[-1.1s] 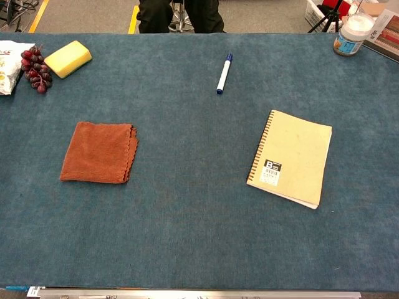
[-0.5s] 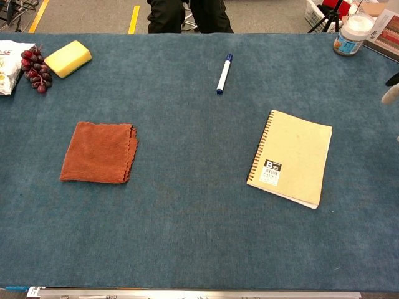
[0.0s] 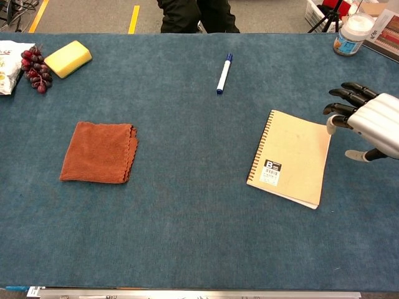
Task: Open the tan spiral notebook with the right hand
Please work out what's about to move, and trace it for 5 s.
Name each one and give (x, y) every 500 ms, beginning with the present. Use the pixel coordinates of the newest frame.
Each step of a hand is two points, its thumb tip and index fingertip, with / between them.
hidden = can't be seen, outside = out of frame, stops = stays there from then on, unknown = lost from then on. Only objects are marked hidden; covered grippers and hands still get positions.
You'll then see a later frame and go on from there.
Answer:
tan spiral notebook: (292, 158) (292, 158) (289, 156) (273, 152) (249, 147) (236, 143) (254, 147) (284, 156) (274, 153) (260, 151) (260, 151)
white and black robot hand: (346, 153)/(330, 133) (330, 159)/(314, 141) (324, 160)/(307, 143) (307, 155)/(293, 142) (283, 149)/(273, 142) (265, 133)/(257, 132) (286, 131)/(278, 131) (290, 107)/(283, 111) (247, 100)/(239, 101) (230, 117)/(194, 75) (269, 125)/(231, 76)

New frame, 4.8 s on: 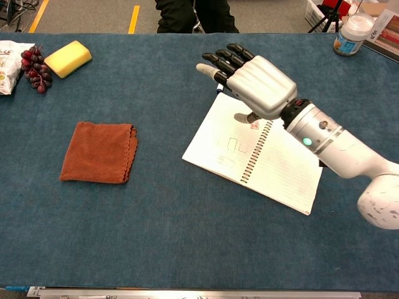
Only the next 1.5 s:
white and black robot hand: (235, 116)/(197, 66) (320, 138)/(283, 90) (340, 146)/(307, 101) (323, 138)/(290, 95)

